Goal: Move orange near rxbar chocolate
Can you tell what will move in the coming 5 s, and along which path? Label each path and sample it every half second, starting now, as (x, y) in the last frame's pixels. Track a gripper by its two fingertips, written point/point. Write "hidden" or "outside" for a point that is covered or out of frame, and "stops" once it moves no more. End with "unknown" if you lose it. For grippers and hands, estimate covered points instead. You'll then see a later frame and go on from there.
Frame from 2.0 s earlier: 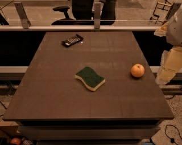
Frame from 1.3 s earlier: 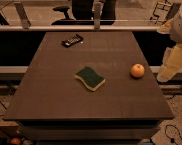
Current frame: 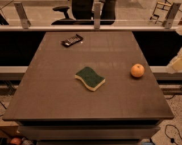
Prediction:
robot gripper with cream fingers: (168, 70)/(177, 31) (166, 73)/(179, 34) (165, 77)/(181, 38) (159, 79)/(180, 43) (153, 80)/(178, 48) (148, 82)/(171, 51) (143, 82)/(164, 53) (139, 81)/(160, 54) (136, 81)/(156, 54) (135, 80)/(155, 54) (134, 80)/(156, 55)

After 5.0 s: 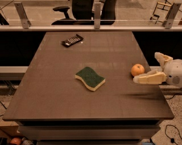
orange: (138, 71) (138, 71) (138, 71) (138, 71) (138, 71) (137, 70) (136, 70) (135, 66) (133, 61) (130, 54) (127, 48)
robot gripper with cream fingers: (134, 80)/(156, 55) (132, 80)/(155, 55) (129, 80)/(151, 56) (126, 78)/(145, 58) (126, 73)/(137, 61) (128, 70)/(134, 62) (127, 70)/(132, 63) (126, 66)/(130, 59) (124, 61)/(128, 54) (122, 55)/(125, 48) (119, 49)/(121, 42)

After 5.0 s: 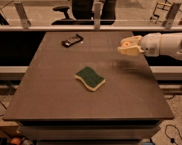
orange: (127, 48) (121, 44) (115, 41) (110, 40) (104, 38) (100, 37) (97, 36) (94, 36) (91, 36) (89, 36) (86, 37)
robot gripper with cream fingers: (119, 49)/(121, 42) (113, 45)/(116, 38) (107, 42)/(110, 36) (101, 40)/(105, 34) (96, 38)/(100, 33) (92, 37)/(96, 32) (89, 36)/(93, 31) (87, 35)/(90, 30) (84, 35)/(88, 30) (82, 35)/(85, 31) (79, 36)/(83, 31)

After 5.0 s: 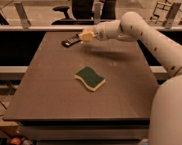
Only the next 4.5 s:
orange: (86, 37) (85, 38) (84, 40) (83, 41) stops
robot gripper with cream fingers: (79, 36)/(83, 31) (78, 37)/(82, 33) (76, 39)/(80, 34) (75, 41)/(79, 35) (74, 41)/(80, 35) (71, 46)/(85, 32) (69, 48)/(85, 31) (70, 44)/(86, 26) (70, 40)/(86, 21) (70, 37)/(87, 18)

